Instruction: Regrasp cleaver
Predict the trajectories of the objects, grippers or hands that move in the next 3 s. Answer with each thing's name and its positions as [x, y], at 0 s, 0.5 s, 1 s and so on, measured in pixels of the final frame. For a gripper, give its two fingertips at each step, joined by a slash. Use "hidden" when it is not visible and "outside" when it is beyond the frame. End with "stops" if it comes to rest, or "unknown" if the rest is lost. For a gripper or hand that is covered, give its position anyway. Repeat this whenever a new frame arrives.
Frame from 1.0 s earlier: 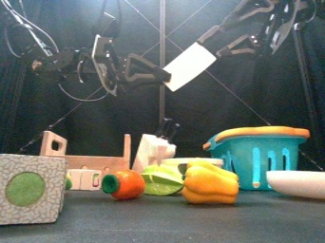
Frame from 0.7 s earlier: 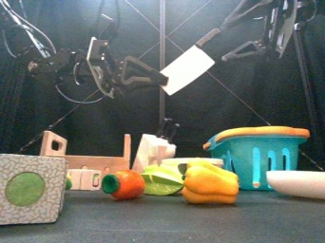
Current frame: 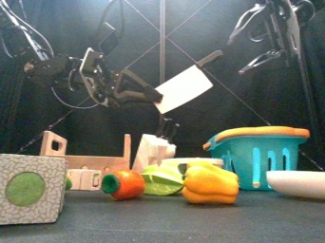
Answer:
white cleaver with dark handle: [186, 86] [185, 83] [185, 87] [185, 86] [184, 88] [184, 93] [184, 96]
robot's left gripper: [160, 94]/[159, 90] [160, 92]/[159, 87] [160, 94]/[159, 89] [159, 92]/[157, 87] [159, 94]/[157, 89] [158, 96]/[156, 91] [159, 82]/[157, 77]
robot's right gripper: [230, 35]/[241, 66] [247, 42]/[260, 70] [233, 31]/[231, 59] [224, 36]/[218, 64] [218, 42]/[213, 65] [219, 58]/[216, 70] [228, 74]/[225, 82]

